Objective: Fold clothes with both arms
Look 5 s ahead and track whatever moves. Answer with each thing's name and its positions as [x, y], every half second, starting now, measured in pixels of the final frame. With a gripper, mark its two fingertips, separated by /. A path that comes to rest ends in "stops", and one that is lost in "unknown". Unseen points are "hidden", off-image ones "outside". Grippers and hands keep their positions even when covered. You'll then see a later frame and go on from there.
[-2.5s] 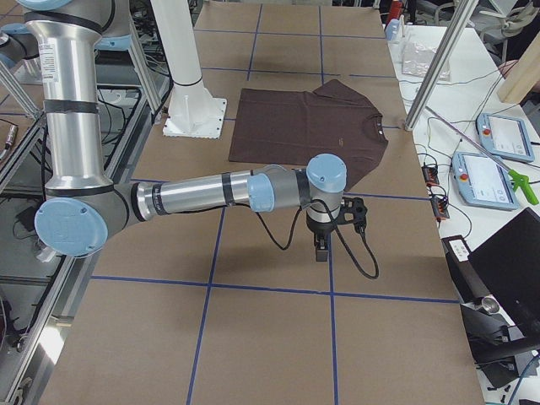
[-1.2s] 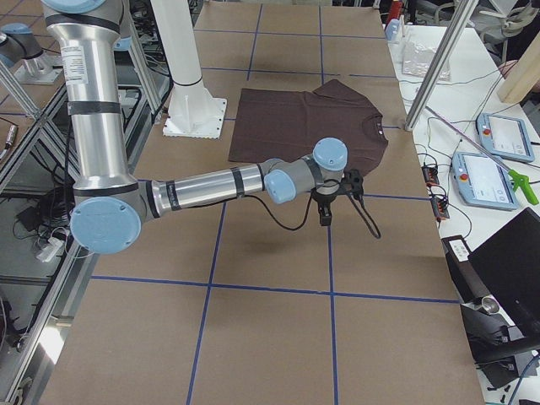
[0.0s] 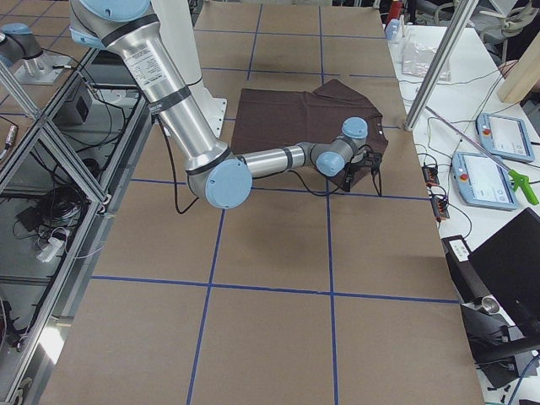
robot's left gripper: outside outside outside outside outside outside [322, 4]/[319, 8] [330, 42]/[331, 47] [335, 67]/[336, 74] [332, 76]/[334, 81] [335, 78]/[336, 82]
robot's right gripper: [351, 176]/[346, 191] [348, 183]/[345, 194] [347, 186]/[347, 186] [352, 161]/[352, 161] [353, 148]/[353, 148] [359, 143]/[357, 149] [349, 129]/[343, 145] [335, 128]/[329, 146] [331, 127]/[325, 146] stops

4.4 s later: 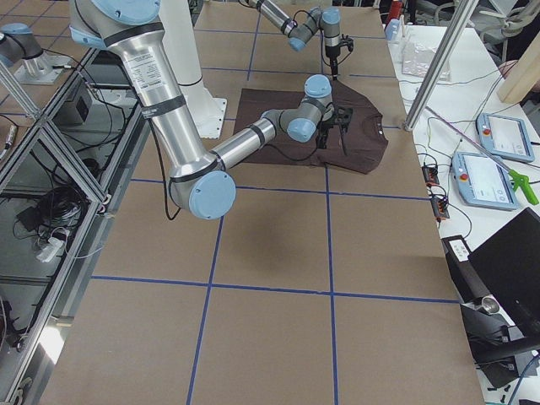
robot's left gripper: [332, 75]/[334, 81] [335, 77]/[336, 82] [336, 80]/[336, 82] [338, 82]/[338, 82] [337, 80]/[337, 82] [335, 78]/[336, 83] [334, 79]/[335, 84] [334, 82]/[335, 84] [336, 84]/[336, 84] [336, 93]/[336, 93] [339, 96]/[339, 96]

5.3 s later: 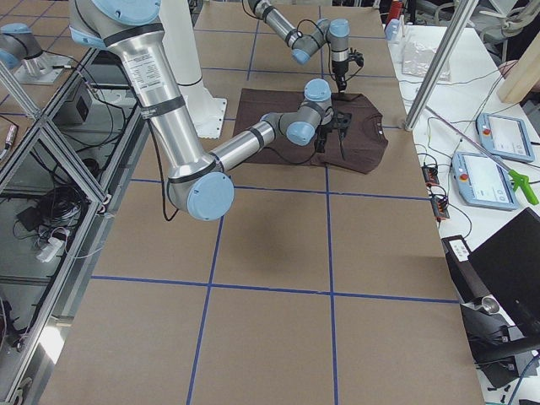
robot's left gripper: [340, 97]/[340, 97] [339, 92]/[342, 97] [327, 79]/[330, 83] [320, 75]/[323, 79] [320, 75]/[323, 78] [320, 75]/[323, 79] [320, 75]/[323, 78] [307, 71]/[309, 74] [266, 76]/[269, 79] [249, 85]/[252, 90] [245, 87]/[247, 92]
robot's right gripper: [329, 132]/[323, 151] [326, 129]/[319, 148] [288, 130]/[279, 147] [248, 141]/[236, 155] [235, 150]/[223, 162] [234, 155]/[224, 165] [230, 159]/[229, 160] [230, 152]/[229, 152] stops

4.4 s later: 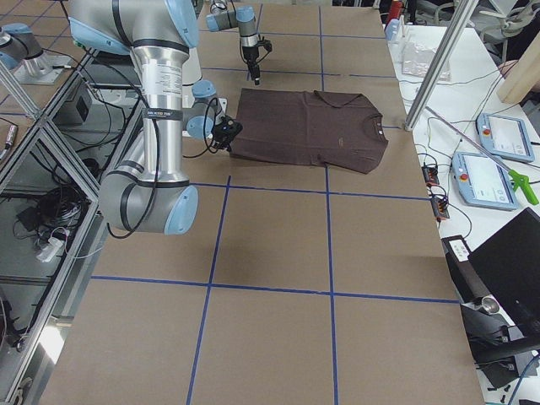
dark brown T-shirt: [308, 129] [308, 129] [308, 129] [308, 129] [308, 128] [304, 127] [306, 125] [313, 125] [320, 125] [326, 126] [328, 126]
robot's left gripper: [251, 83]/[254, 88] [245, 87]/[248, 92] [242, 89]/[244, 93] [242, 89]/[243, 93] [242, 90]/[242, 90] [236, 82]/[236, 82] [232, 70]/[232, 70] [277, 69]/[277, 69] [316, 71]/[316, 71] [330, 78]/[330, 78] [337, 80]/[338, 80]
robot's right gripper: [229, 151]/[229, 151] [230, 150]/[230, 150] [231, 149]/[231, 149] [231, 149]/[231, 149] [231, 149]/[231, 149] [228, 145]/[228, 145] [230, 136]/[230, 136] [272, 132]/[271, 133] [321, 140]/[320, 140] [343, 145]/[343, 145] [353, 148]/[353, 148]

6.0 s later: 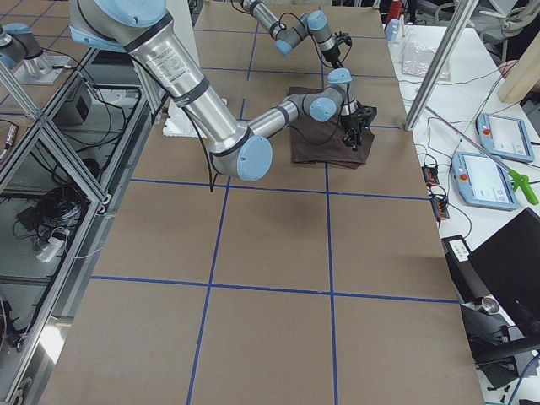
dark brown T-shirt: [330, 127] [330, 127] [330, 127] [330, 127] [330, 127] [330, 127] [329, 127] [312, 131] [288, 137] [265, 142] [251, 144]
robot's left gripper: [341, 77]/[343, 80] [343, 75]/[345, 78] [338, 74]/[341, 76] [337, 74]/[339, 76] [337, 74]/[339, 76] [337, 74]/[339, 76] [337, 73]/[339, 76] [337, 72]/[339, 75] [336, 72]/[338, 74] [320, 73]/[322, 74] [281, 83]/[284, 85]
robot's right gripper: [358, 147]/[356, 150] [352, 143]/[348, 149] [316, 147]/[311, 153] [302, 153]/[296, 160] [299, 157]/[293, 163] [298, 158]/[292, 164] [295, 160]/[295, 160] [274, 147]/[274, 147] [211, 139]/[210, 139] [202, 135]/[194, 142] [243, 131]/[227, 144]

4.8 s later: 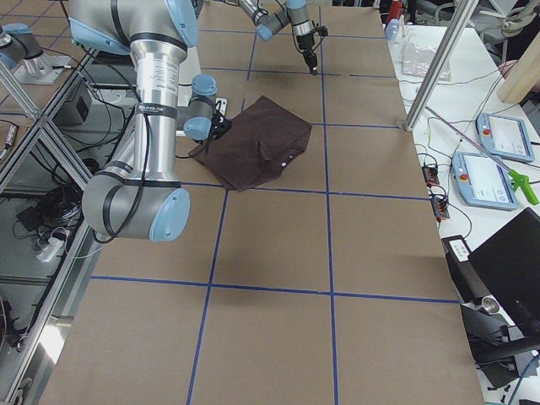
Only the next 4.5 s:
dark brown T-shirt: [251, 144] [251, 144] [251, 144] [251, 144] [253, 143] [257, 141] [270, 136] [290, 128] [310, 121] [310, 121]
robot's left gripper: [297, 78]/[300, 79] [266, 90]/[270, 93] [261, 96]/[264, 99] [260, 99]/[262, 102] [264, 100]/[265, 101] [270, 97]/[270, 97] [305, 85]/[305, 85] [346, 89]/[347, 89] [360, 88]/[361, 89] [348, 78]/[351, 80]
robot's right gripper: [228, 132]/[215, 143] [251, 133]/[236, 146] [253, 133]/[238, 146] [253, 132]/[238, 146] [253, 132]/[238, 146] [254, 132]/[238, 145] [258, 124]/[243, 138] [264, 116]/[249, 131] [270, 113]/[256, 128] [273, 116]/[260, 130]

